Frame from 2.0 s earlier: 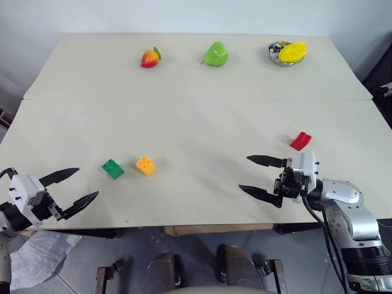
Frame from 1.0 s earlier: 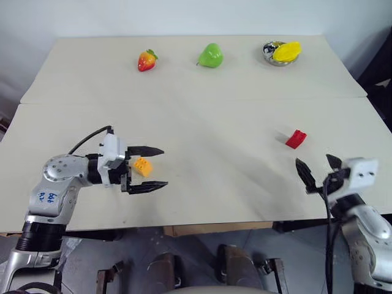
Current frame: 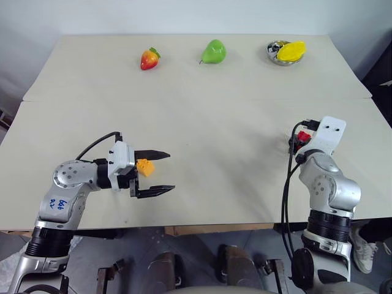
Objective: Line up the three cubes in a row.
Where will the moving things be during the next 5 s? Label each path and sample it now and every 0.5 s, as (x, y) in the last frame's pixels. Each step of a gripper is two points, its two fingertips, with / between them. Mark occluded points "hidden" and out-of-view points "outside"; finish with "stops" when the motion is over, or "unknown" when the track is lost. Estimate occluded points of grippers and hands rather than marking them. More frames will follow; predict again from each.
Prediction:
red toy brick: (301, 140) (260, 132) (243, 153) (244, 156) (244, 156) (247, 157) stops
green toy brick: hidden hidden hidden (113, 170) (112, 170) (115, 169) (108, 164) (116, 165) (121, 167) (128, 169) (129, 171)
left gripper: (171, 156)/(175, 187) (166, 153)/(172, 184) (161, 158)/(168, 189) (151, 152)/(160, 183) (62, 162)/(84, 180) (64, 174)/(86, 190) (101, 157)/(124, 173) (109, 159)/(129, 176) (113, 163)/(131, 183) (123, 163)/(139, 184) (102, 158)/(125, 177)
right gripper: (308, 135)/(292, 138) (268, 127)/(255, 132) (242, 144)/(241, 157) (243, 146)/(244, 164) (245, 140)/(249, 171) (238, 157)/(242, 193) (249, 164)/(252, 201) (248, 167)/(250, 202) (246, 167)/(247, 202) (245, 168)/(246, 203) (242, 168)/(244, 203)

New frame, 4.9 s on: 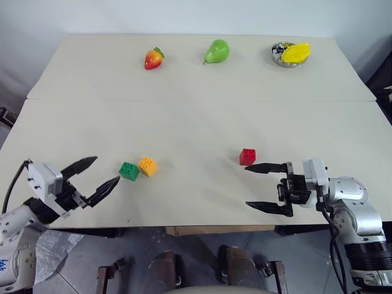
green toy brick: (129, 171) (130, 171) (127, 169) (140, 165) (186, 158) (213, 157) (212, 156) (203, 156) (206, 156) stops
left gripper: (97, 157)/(120, 176) (121, 164)/(143, 178) (120, 167)/(136, 174) (133, 163)/(146, 171) (182, 152)/(188, 165) (211, 149)/(213, 164) (214, 148)/(214, 170) (175, 126)/(175, 155) (94, 165)/(108, 189) (106, 165)/(125, 185) (130, 162)/(145, 176)
right gripper: (244, 168)/(246, 203) (234, 168)/(236, 205) (232, 166)/(233, 203) (248, 160)/(246, 196) (269, 162)/(264, 195) (282, 161)/(274, 193) (278, 160)/(272, 191) (263, 156)/(260, 187) (238, 158)/(240, 193) (251, 161)/(253, 195) (262, 168)/(261, 200)

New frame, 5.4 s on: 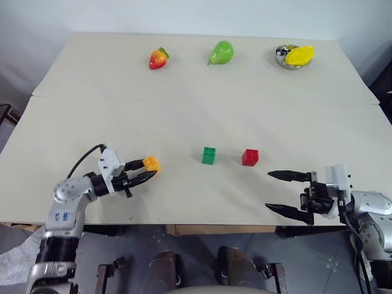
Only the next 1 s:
yellow-orange toy brick: (151, 165) (170, 154) (173, 152)
left gripper: (146, 162)/(157, 171) (166, 148)/(172, 161) (166, 146)/(168, 164)
right gripper: (267, 173)/(265, 205) (275, 172)/(270, 202) (277, 170)/(270, 201)

